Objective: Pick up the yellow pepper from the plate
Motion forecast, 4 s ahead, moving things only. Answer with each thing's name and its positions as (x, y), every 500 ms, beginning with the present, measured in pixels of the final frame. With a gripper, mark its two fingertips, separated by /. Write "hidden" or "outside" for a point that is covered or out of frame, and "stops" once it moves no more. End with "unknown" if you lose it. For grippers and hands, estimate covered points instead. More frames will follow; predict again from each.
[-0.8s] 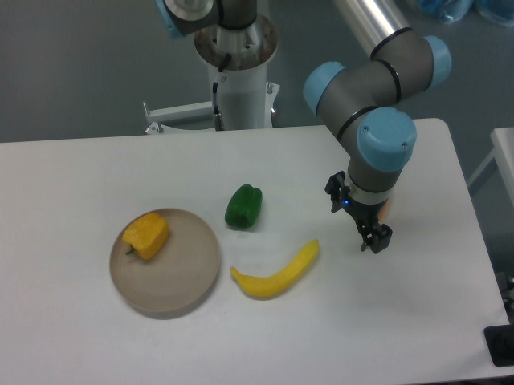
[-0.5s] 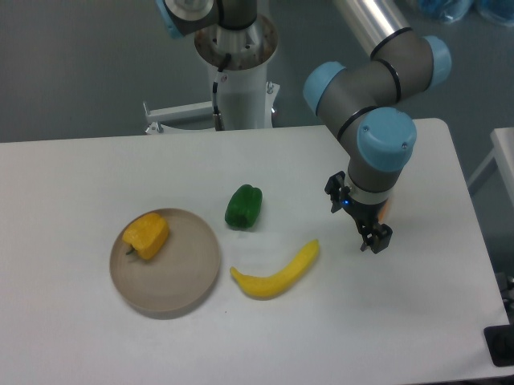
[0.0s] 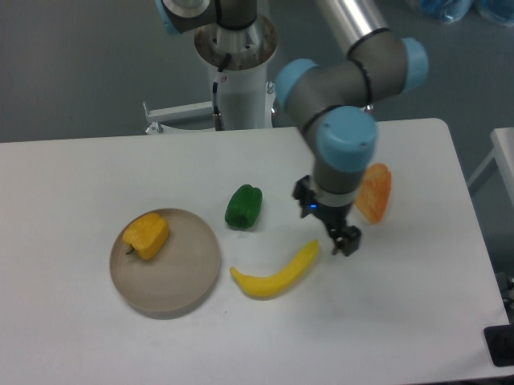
yellow bell pepper: (146, 236) (146, 236) (146, 236) (147, 236) (149, 237) (153, 238) (193, 233) (256, 220) (297, 211)
gripper: (343, 251)/(313, 218) (238, 251)/(210, 219) (172, 232)/(138, 209) (159, 240)/(124, 220) (155, 256)/(127, 242) (143, 251)/(138, 249) (183, 254)/(177, 250) (250, 236)/(243, 232) (305, 223)/(298, 218)

